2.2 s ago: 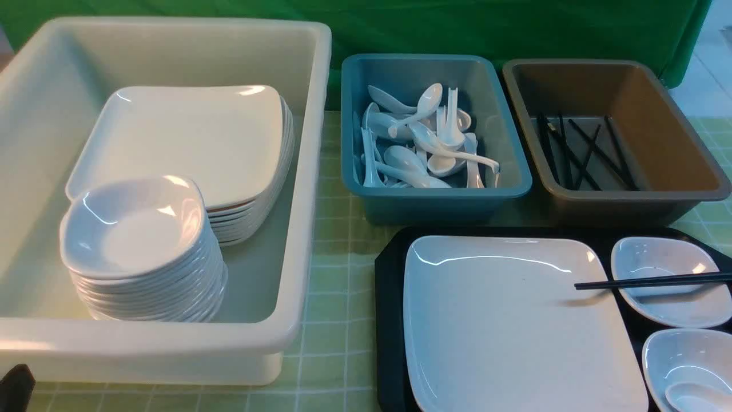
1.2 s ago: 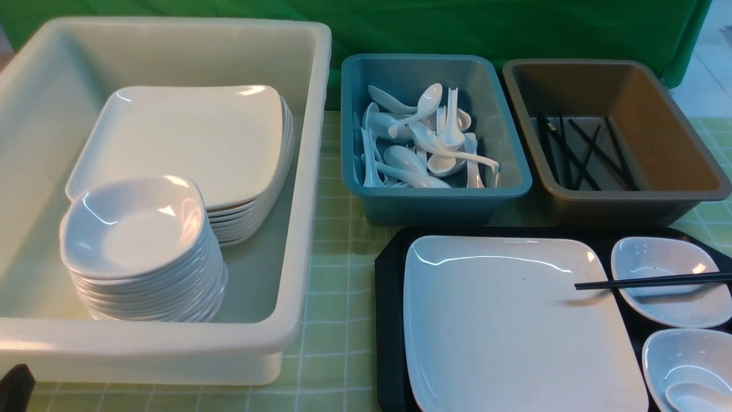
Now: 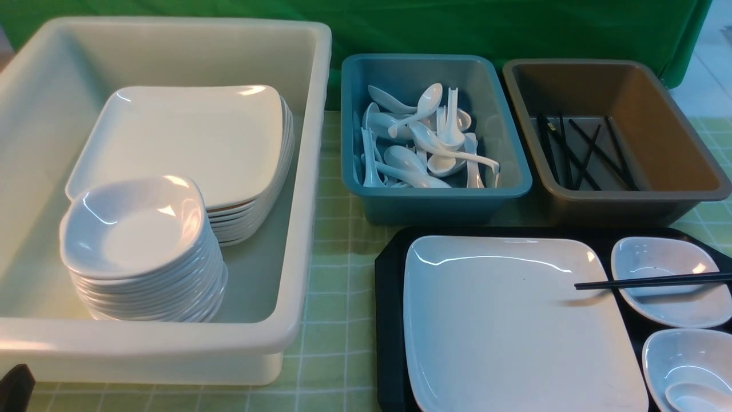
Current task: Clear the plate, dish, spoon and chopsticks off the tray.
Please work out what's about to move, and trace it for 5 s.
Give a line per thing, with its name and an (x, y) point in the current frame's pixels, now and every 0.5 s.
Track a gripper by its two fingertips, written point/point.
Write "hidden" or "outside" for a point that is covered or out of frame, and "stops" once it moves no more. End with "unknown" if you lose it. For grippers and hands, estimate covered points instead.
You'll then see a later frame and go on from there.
pair of black chopsticks: (660, 280) (660, 280) (660, 280) (660, 280) (660, 280) (660, 280) (660, 280) (660, 280) (660, 280) (674, 291) (704, 290)
robot's right gripper: outside outside outside outside (656, 251)/(701, 274) (643, 245)/(681, 286) (657, 245)/(682, 289) (655, 260)/(677, 298) (657, 277)/(670, 298) (672, 289)/(677, 295) (701, 290)/(704, 292)

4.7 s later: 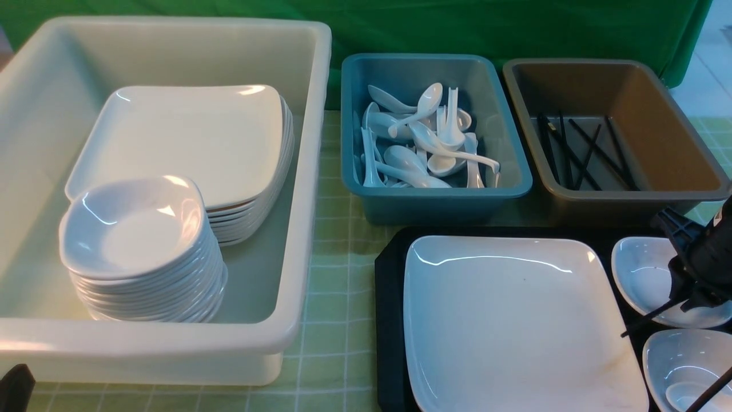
pair of black chopsticks: (684, 299) (717, 284) (730, 307) hidden hidden hidden (719, 108) (668, 129) (609, 144) (579, 149) (574, 150)
robot's right gripper: (682, 297)/(687, 302) (713, 280)/(716, 282) (725, 294)/(729, 295) outside outside outside outside (657, 127)/(660, 128) (609, 121)/(620, 123) (641, 111)/(653, 110) outside

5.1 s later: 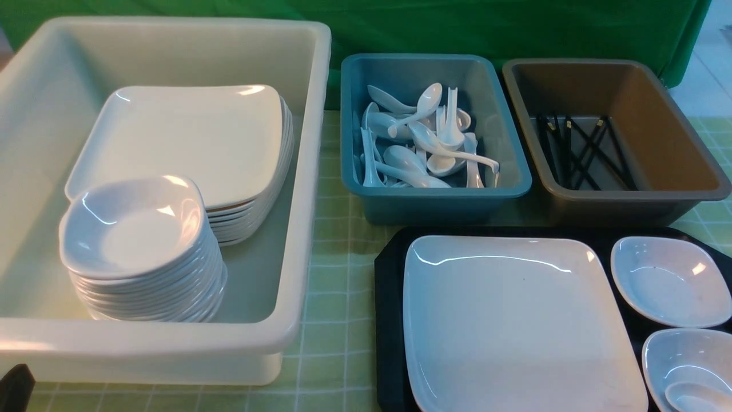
white soup spoon: (702, 399) (702, 399) (702, 399) (702, 399) (702, 399) (702, 399) (705, 404) (707, 176) (547, 81) (469, 121) (474, 144)
robot's right gripper: outside outside outside outside outside outside outside outside (557, 3)/(560, 5) (459, 49)/(491, 58) (651, 32)/(653, 32)

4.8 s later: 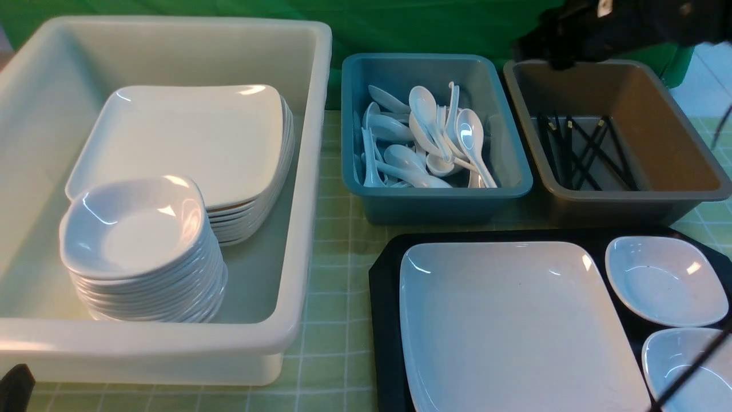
robot's left gripper: outside/(21, 373) outside/(21, 373) outside/(19, 369) outside outside (334, 399)/(334, 399) outside/(462, 404) outside outside outside outside/(513, 396)
robot's right gripper: (540, 49)/(562, 43) outside outside outside outside outside outside outside outside outside outside

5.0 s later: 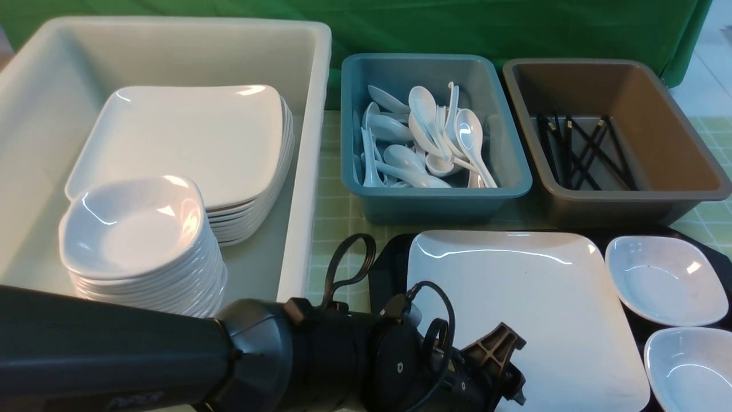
white square plate: (524, 322) (528, 309) (535, 307) (543, 310) (539, 315) (527, 328) (526, 337) (533, 342) (537, 327) (477, 202) (236, 47)
small white dish: (667, 280) (674, 277) (679, 277) (688, 285) (690, 289) (678, 284) (671, 280) stops
robot's left gripper: outside/(513, 396) (488, 393)/(508, 352) (492, 393)/(498, 384) (492, 384)/(495, 380) (482, 378)/(485, 375) (452, 393)/(454, 391) (416, 372)/(419, 370) (423, 360)/(425, 359) (439, 349)/(442, 348) (374, 184)/(376, 182) (68, 44)/(70, 41)

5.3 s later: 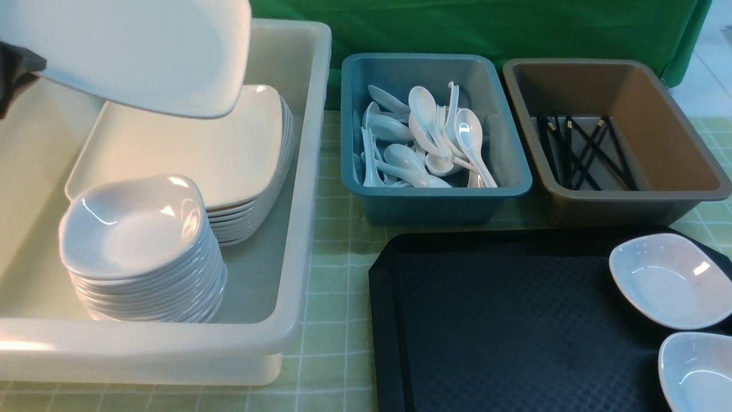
white square plate: (132, 40) (156, 78) (165, 101) (172, 121) (180, 141) stops
robot's left gripper: (31, 61)/(32, 58) (85, 114)/(86, 111) (101, 145)/(102, 142) (102, 183)/(115, 157) (83, 177)/(114, 139) (45, 144)/(73, 121) (190, 242)/(190, 242) (346, 326)/(346, 326) (441, 291)/(443, 291) (414, 282)/(425, 282) (526, 287)/(543, 289)

